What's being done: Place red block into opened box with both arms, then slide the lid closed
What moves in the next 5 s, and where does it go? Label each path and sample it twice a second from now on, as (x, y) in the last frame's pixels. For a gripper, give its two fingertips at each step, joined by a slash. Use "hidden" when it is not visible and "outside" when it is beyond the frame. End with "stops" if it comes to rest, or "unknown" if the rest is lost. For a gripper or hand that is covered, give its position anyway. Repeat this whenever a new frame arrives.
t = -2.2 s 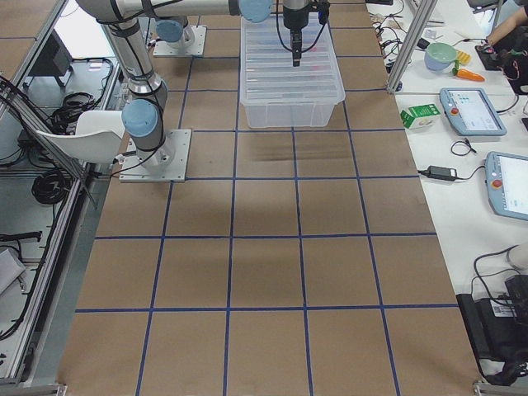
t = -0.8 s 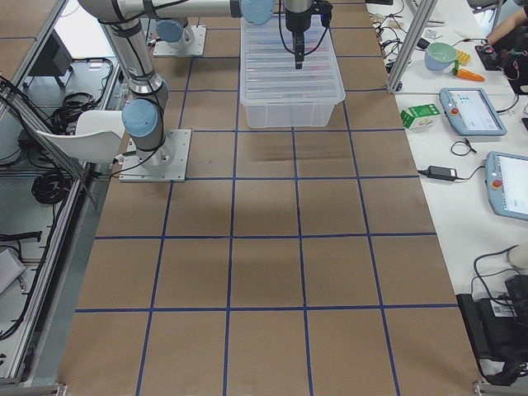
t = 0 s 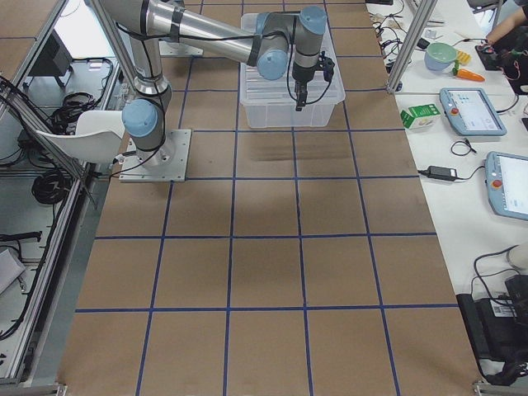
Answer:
clear plastic box lid: (291, 58) (291, 59) (291, 60) (291, 70) (291, 80) (291, 88) (291, 91) (291, 93) stops
left gripper: (299, 111)/(299, 106) (302, 116)/(302, 110) (305, 122)/(305, 115) (306, 135)/(306, 128) (307, 147)/(307, 140) (306, 158)/(306, 151) (305, 161)/(305, 154) (305, 164)/(305, 156) (303, 155)/(303, 148) (296, 128)/(296, 122) (294, 99)/(294, 93)

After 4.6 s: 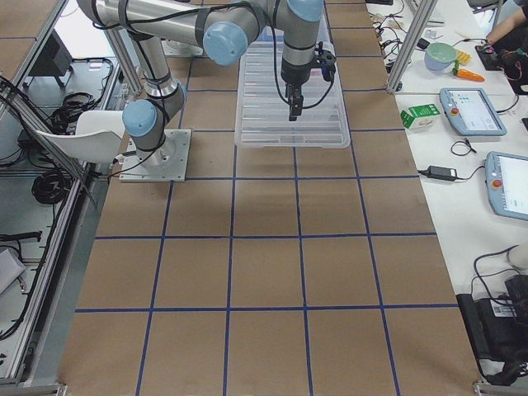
left gripper: (293, 121)/(293, 115) (294, 95)/(294, 90) (294, 84)/(294, 79) (294, 72)/(294, 67) (294, 68)/(294, 64) (294, 68)/(294, 64) (294, 68)/(294, 64) (294, 68)/(294, 64) (294, 68)/(294, 64) (294, 68)/(294, 64) (296, 90)/(296, 84)

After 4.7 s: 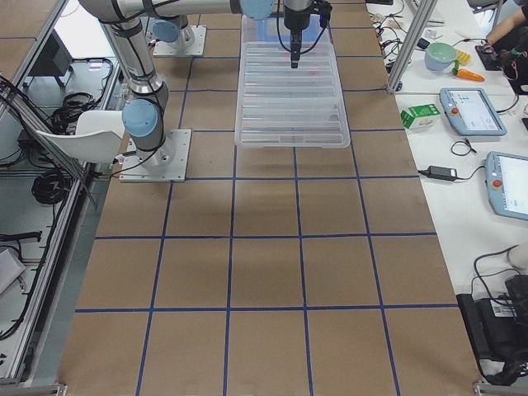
clear plastic box lid: (291, 95) (291, 95) (291, 95) (291, 95) (291, 90) (291, 85) (291, 76) (291, 68) (291, 60) stops
left gripper: (294, 68)/(294, 64) (299, 110)/(299, 104) (301, 148)/(301, 141) (296, 175)/(296, 168) (296, 170)/(296, 163) (296, 162)/(296, 155) (297, 150)/(297, 142) (298, 139)/(298, 132) (299, 129)/(299, 122) (299, 126)/(299, 120) (298, 113)/(298, 107)

